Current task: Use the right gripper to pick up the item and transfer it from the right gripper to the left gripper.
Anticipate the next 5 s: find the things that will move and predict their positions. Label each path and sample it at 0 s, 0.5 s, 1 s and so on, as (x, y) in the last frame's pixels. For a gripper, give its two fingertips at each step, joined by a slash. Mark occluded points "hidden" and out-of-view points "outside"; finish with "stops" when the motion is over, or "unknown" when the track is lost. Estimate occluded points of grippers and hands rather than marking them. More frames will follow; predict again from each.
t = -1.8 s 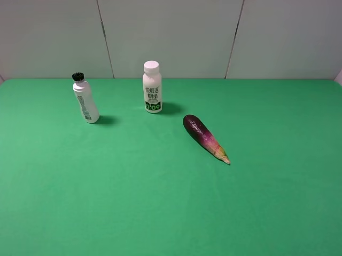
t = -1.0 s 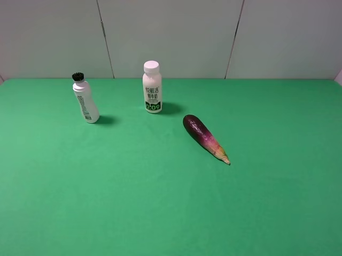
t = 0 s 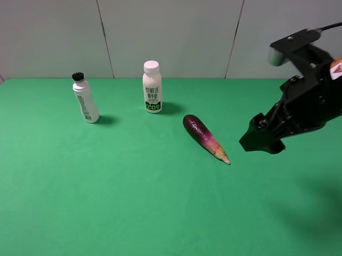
purple eggplant: (205, 138) (205, 138) (205, 138) (205, 138) (204, 138) (201, 137) (206, 131) (217, 122) (229, 113) (232, 102) (225, 102)
right gripper: (240, 142)/(253, 128) (213, 153)/(226, 138) (203, 161)/(217, 145) (203, 163)/(218, 147) (204, 162)/(217, 149) (205, 158)/(215, 149) (211, 153)/(220, 144) (225, 144)/(234, 135) (243, 135)/(252, 126) (250, 125)/(258, 114) (246, 125)/(254, 113)

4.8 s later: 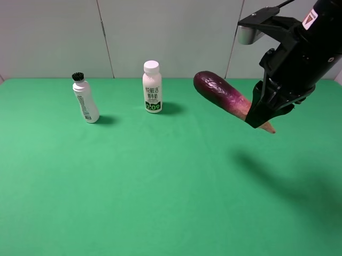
purple eggplant: (230, 99) (217, 107) (193, 128) (182, 139) (177, 140) (172, 140) (166, 139) (165, 138) (167, 139) (171, 133) (171, 132)
left gripper: outside outside (4, 177)/(0, 133) (28, 184)/(14, 129) (66, 177)/(56, 119) (104, 165)/(103, 109) (131, 163)/(138, 109) (138, 167)/(145, 117) (142, 158)/(142, 118) (148, 153)/(144, 115) (148, 152)/(144, 115)
right gripper: (250, 123)/(257, 111) (241, 129)/(248, 116) (222, 148)/(228, 131) (212, 158)/(219, 139) (207, 160)/(213, 141) (202, 160)/(208, 141) (197, 160)/(203, 140) (195, 160)/(201, 139) (197, 160)/(203, 140) (189, 170)/(192, 117) (207, 171)/(215, 110)

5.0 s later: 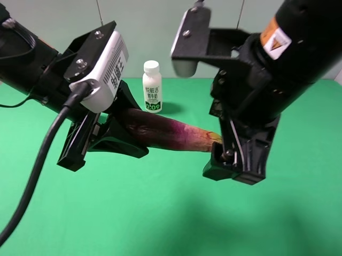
purple eggplant: (171, 132) (170, 132) (170, 132) (170, 132) (170, 132) (170, 132) (170, 131) (164, 94) (135, 71) (93, 91) (95, 124)
left gripper: (148, 152)/(144, 115) (148, 152)/(144, 115) (148, 152)/(144, 115) (148, 152)/(144, 115) (149, 152)/(144, 115) (149, 151)/(144, 114) (149, 151)/(145, 114) (154, 117)/(141, 90) (133, 94)/(115, 74) (96, 108)/(79, 94) (100, 140)/(81, 125)
right gripper: (204, 173)/(210, 111) (243, 149)/(266, 88) outside outside outside outside outside outside outside outside outside

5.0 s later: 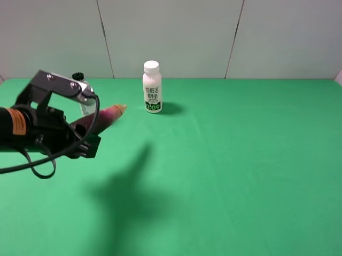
purple eggplant: (95, 124) (97, 130) (105, 143) stops
left gripper: (100, 140)/(81, 125) (104, 144)/(86, 132) (112, 155)/(94, 142) (121, 154)/(89, 138) (117, 146)/(86, 130) (91, 129)/(72, 113) outside outside outside outside outside

